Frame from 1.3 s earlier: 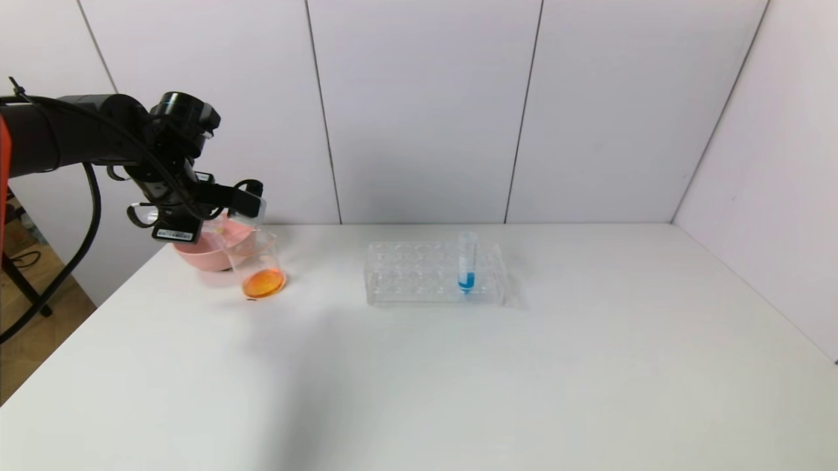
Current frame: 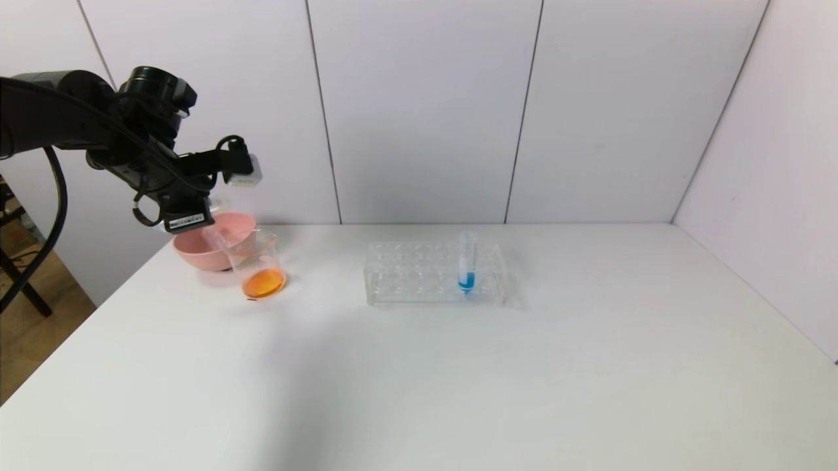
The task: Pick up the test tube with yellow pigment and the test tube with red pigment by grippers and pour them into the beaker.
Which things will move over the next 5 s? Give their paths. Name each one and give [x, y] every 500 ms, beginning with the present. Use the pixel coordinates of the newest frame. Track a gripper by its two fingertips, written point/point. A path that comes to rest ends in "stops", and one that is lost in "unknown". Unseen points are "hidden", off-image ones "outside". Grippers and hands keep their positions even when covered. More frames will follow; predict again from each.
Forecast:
clear test tube with yellow residue: [195, 216] [200, 190] [199, 164] [198, 170] [196, 177] [196, 185] [209, 212] [217, 222] [220, 225] [221, 228] [224, 232]
robot's left gripper: [207, 206]/[210, 218] [208, 180]/[217, 190] [200, 147]/[213, 152] [197, 140]/[211, 142] [198, 151]/[213, 151] [193, 172]/[206, 171] [201, 191]/[214, 190] [214, 202]/[225, 201] [215, 201]/[226, 200] [212, 202]/[227, 200] [196, 202]/[241, 197]

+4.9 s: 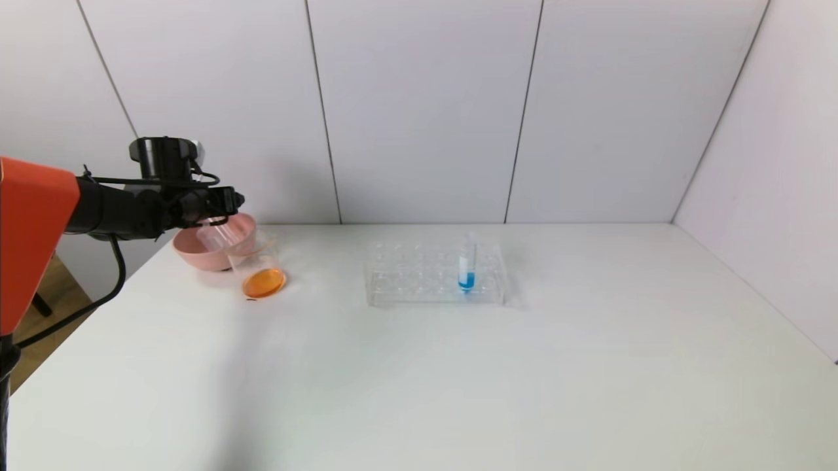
robot's left gripper: [200, 202]/[238, 198] [188, 197]/[240, 191] [160, 177]/[221, 174] [137, 147]/[210, 147] [44, 158]/[133, 161] outside outside outside outside outside outside

